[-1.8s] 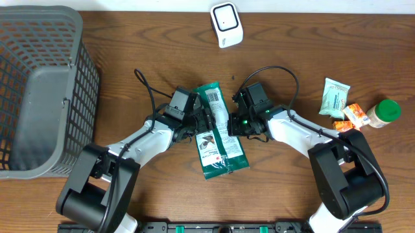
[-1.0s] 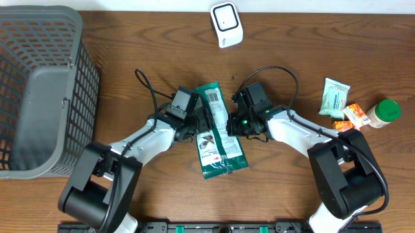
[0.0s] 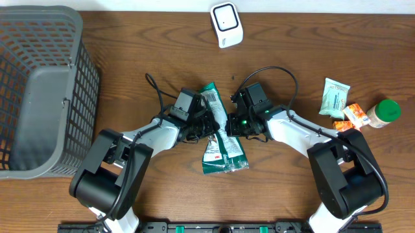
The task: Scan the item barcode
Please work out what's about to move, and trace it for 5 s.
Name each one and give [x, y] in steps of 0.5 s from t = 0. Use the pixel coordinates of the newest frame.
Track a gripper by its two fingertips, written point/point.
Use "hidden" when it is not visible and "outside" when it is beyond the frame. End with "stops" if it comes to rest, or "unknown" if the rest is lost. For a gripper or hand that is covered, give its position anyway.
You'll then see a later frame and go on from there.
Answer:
green and white flat pouch: [222, 129] [206, 127] [191, 126] [176, 111] [167, 42] [180, 24] [190, 19] [195, 23] [195, 24] [196, 31] [194, 47]
robot's left gripper: [216, 130]/[218, 129] [209, 139]/[211, 139] [199, 132]/[200, 132] [179, 115]/[181, 116] [173, 34]/[175, 35] [187, 12]/[189, 13] [195, 7]/[195, 8] [197, 18]/[198, 19] [197, 23]/[197, 25] [197, 15]/[197, 16] [192, 16]/[193, 17]
robot's right gripper: [226, 129]/[226, 129] [231, 133]/[232, 133] [264, 115]/[264, 115] [276, 113]/[281, 114] [260, 116]/[287, 121] [269, 121]/[294, 130] stops

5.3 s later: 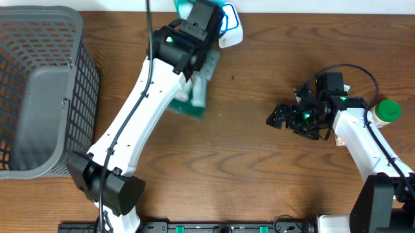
green and white flat pouch: [193, 57] [233, 98] [281, 121] [310, 137] [310, 137] [312, 136] [316, 135] stops
red stick sachet: hidden [359, 146] [359, 146] [359, 146] [359, 146] [361, 146] [367, 146] stops
robot's left gripper: [197, 59]/[200, 61] [238, 100]/[241, 100] [269, 121]/[291, 127] [225, 117]/[248, 120] [195, 122]/[218, 125] [187, 122]/[213, 127] [184, 125]/[209, 130] [168, 110]/[196, 112] [152, 110]/[181, 110] stops
robot's right gripper: [268, 121]/[293, 130] [287, 118]/[304, 127] [296, 111]/[320, 123] [279, 121]/[294, 124] [287, 134]/[288, 134] [292, 136]/[292, 136] [300, 142]/[300, 142] [274, 130]/[298, 138] stops

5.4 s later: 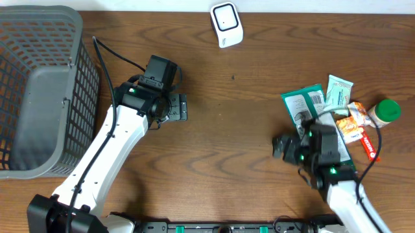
robot's right gripper: [274, 140]/[300, 147] [274, 152]/[300, 157] [278, 145]/[304, 148] [285, 135]/[312, 134] [287, 135]/[315, 132] [297, 131]/[329, 132] [297, 132]/[334, 126] [296, 135]/[333, 129] [302, 132]/[338, 131] stops

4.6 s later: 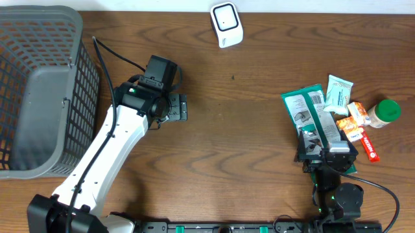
robot's left gripper: [151, 111]/[181, 110] [151, 111]/[181, 110] [126, 107]/[160, 104] [91, 130]/[128, 123] [93, 135]/[124, 126] [90, 124]/[120, 122] [106, 126]/[133, 123] [114, 134]/[140, 130] [113, 132]/[143, 133] stops

